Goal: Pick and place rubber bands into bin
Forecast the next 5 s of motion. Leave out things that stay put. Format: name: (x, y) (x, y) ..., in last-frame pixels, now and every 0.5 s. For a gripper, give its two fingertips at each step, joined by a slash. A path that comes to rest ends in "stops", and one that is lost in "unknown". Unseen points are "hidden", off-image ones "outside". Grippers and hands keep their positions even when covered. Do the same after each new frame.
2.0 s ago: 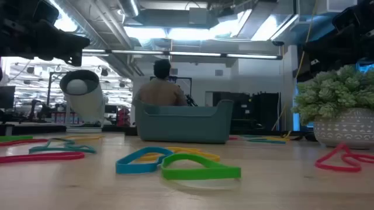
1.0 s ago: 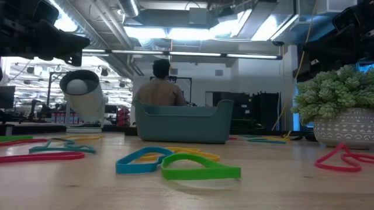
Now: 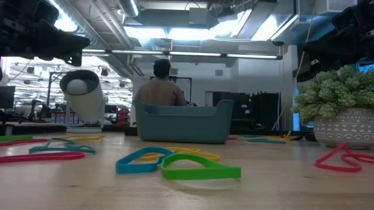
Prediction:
dark teal rubber band: (252, 136) (252, 136) (252, 136) (252, 136) (252, 136) (253, 136) (254, 136) (254, 136) (261, 120) (248, 78) (217, 60)
robot's right gripper: (307, 45)/(304, 47) (307, 45)/(304, 47) (304, 40)/(303, 41) (278, 39)/(278, 39) (254, 71)/(254, 71) (260, 119)/(263, 119) (266, 138)/(271, 136) (269, 139)/(269, 139) (270, 99)/(270, 99) (244, 55)/(244, 55) (215, 35)/(215, 35)

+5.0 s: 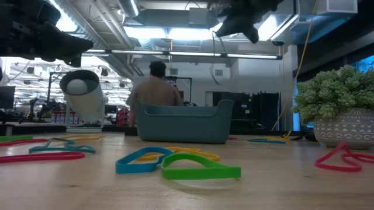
dark teal rubber band: (217, 60) (193, 87) (191, 105) hidden hidden hidden hidden hidden hidden hidden hidden
black block: (133, 131) (133, 131) (133, 131) (133, 131) (133, 131) (133, 131) (133, 131) (133, 131) (132, 131) (134, 122) (151, 81)
robot's left gripper: (91, 45)/(91, 45) (97, 49)/(97, 49) (100, 51)/(100, 51) (100, 51)/(100, 51) (101, 53)/(101, 53) (107, 72)/(107, 72) (119, 79)/(119, 79) (128, 105)/(131, 105) (131, 131)/(134, 133) (137, 128)/(137, 128) (152, 78)/(152, 78)
robot's right gripper: (215, 35)/(215, 35) (193, 74)/(193, 74) (185, 97)/(186, 97) (187, 108)/(190, 110) (224, 68)/(224, 68) (264, 66)/(264, 66) (267, 69)/(267, 70) stops

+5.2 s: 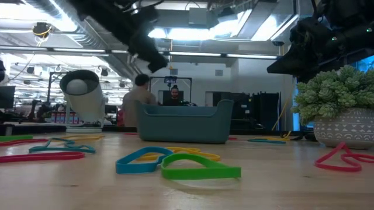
black block: (158, 65) (185, 88) hidden hidden hidden hidden hidden hidden hidden hidden hidden
robot's left gripper: (169, 66)/(169, 66) (201, 89)/(201, 89) (198, 123)/(198, 123) (191, 127)/(192, 128) (188, 105)/(189, 106) (149, 83)/(149, 83) (123, 74)/(123, 74) (121, 71)/(121, 71) stops
robot's right gripper: (267, 69)/(267, 70) (267, 70)/(267, 71) (269, 73)/(269, 74) (269, 73)/(269, 74) (269, 73)/(269, 74) (268, 73)/(269, 74) (255, 48)/(255, 48) (249, 87)/(249, 87) (259, 120)/(261, 120) (266, 137)/(269, 136) (267, 142)/(268, 142)

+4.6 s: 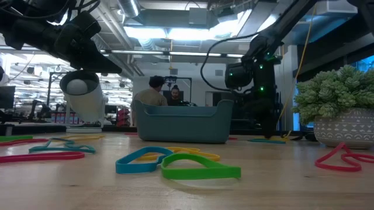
yellow rubber band: (277, 138) (276, 138) (269, 109) (253, 79) (212, 64) (198, 100) hidden hidden (190, 111) hidden hidden
robot's right gripper: (266, 139)/(269, 138) (268, 142)/(268, 142) (265, 105)/(265, 105) (237, 55)/(237, 55) (199, 40)/(199, 40) (186, 96)/(186, 96) (189, 123)/(190, 124) (189, 122)/(192, 123) (192, 113)/(195, 115) (192, 113)/(196, 115) (203, 73)/(203, 74)

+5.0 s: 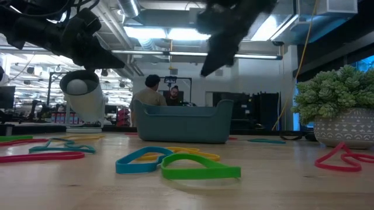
yellow rubber band: (83, 138) (83, 138) (83, 138) (83, 138) (80, 138) (82, 137) (84, 138) (91, 134) (105, 123) (143, 93) (173, 69)
robot's left gripper: (124, 66)/(124, 66) (122, 75)/(122, 75) (101, 103)/(102, 103) (81, 129)/(83, 129) (75, 139)/(76, 140) (84, 136)/(84, 136) (86, 137)/(88, 137) (84, 140)/(85, 140) (109, 103)/(109, 103) (153, 45)/(153, 45) (177, 48)/(177, 48)
robot's right gripper: (203, 73)/(203, 74) (251, 72)/(250, 72) (262, 92)/(261, 92) stops

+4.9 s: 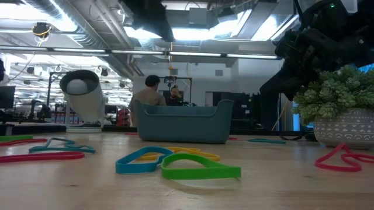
teal rubber band: (267, 141) (267, 141) (267, 141) (267, 141) (267, 141) (267, 141) (267, 141) (267, 141) (267, 141) (270, 134) (262, 105)
robot's left gripper: (175, 41)/(175, 41) (181, 86)/(181, 86) (172, 119)/(173, 119) (172, 109)/(175, 112) (159, 75)/(160, 75) (127, 68)/(127, 68) (117, 85)/(117, 85) (120, 82)/(120, 82) stops
robot's right gripper: (260, 90)/(260, 90) (260, 90)/(260, 90) (260, 90)/(260, 90) (260, 90)/(260, 90) (260, 89)/(260, 89) (257, 85)/(257, 86) (248, 82)/(249, 83) (253, 122)/(257, 123) (261, 145)/(263, 143) (269, 134)/(269, 134) (265, 84)/(265, 84)

